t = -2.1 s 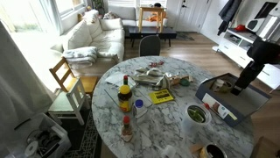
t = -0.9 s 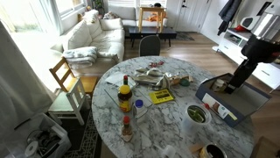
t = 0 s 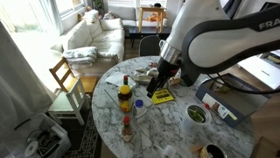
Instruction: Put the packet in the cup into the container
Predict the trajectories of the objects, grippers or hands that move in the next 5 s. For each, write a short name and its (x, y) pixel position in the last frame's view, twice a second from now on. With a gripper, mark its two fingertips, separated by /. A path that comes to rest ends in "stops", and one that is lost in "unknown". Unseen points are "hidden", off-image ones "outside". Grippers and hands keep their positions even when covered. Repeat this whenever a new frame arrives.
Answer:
white bottle with blue cap: (140, 111) (140, 111) (140, 111) (140, 111) (140, 111) (140, 111) (134, 114) (130, 117) stops
gripper: (160, 87)/(150, 96) (159, 86)/(149, 95) (152, 96)/(142, 105) (146, 96)/(136, 105) (143, 99)/(135, 107) (141, 102)/(136, 106) (134, 104)/(129, 109) (131, 107)/(126, 113) (133, 97)/(122, 108) (173, 98)/(164, 110) (209, 101)/(203, 115)

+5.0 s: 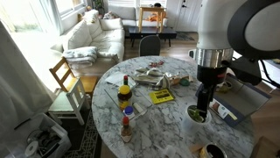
white and green packet: (195, 119) (195, 119) (195, 120) (195, 119) (196, 118) (199, 114) (204, 102) (187, 90) (161, 85) (153, 84) (143, 89)
gripper: (209, 101)/(203, 115) (209, 103)/(202, 115) (205, 107)/(197, 117) (198, 111)/(194, 116) (197, 112)/(196, 114) (204, 106)/(202, 108) (213, 95)/(212, 97) (199, 76)/(197, 77) (163, 78)/(161, 79) (159, 76)/(157, 77) (148, 81)/(145, 82)

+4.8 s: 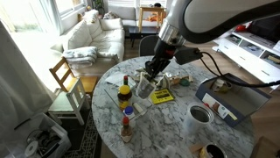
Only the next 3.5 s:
white and green packet: (146, 86) (139, 94) (137, 103) (137, 106) (138, 108) stops
gripper: (152, 79)/(150, 80) (144, 87)/(141, 88) (141, 95)/(138, 96) (143, 96)/(135, 99) (146, 91)/(130, 95) (148, 72)/(133, 76) (165, 62)/(153, 68) (173, 61)/(165, 69)

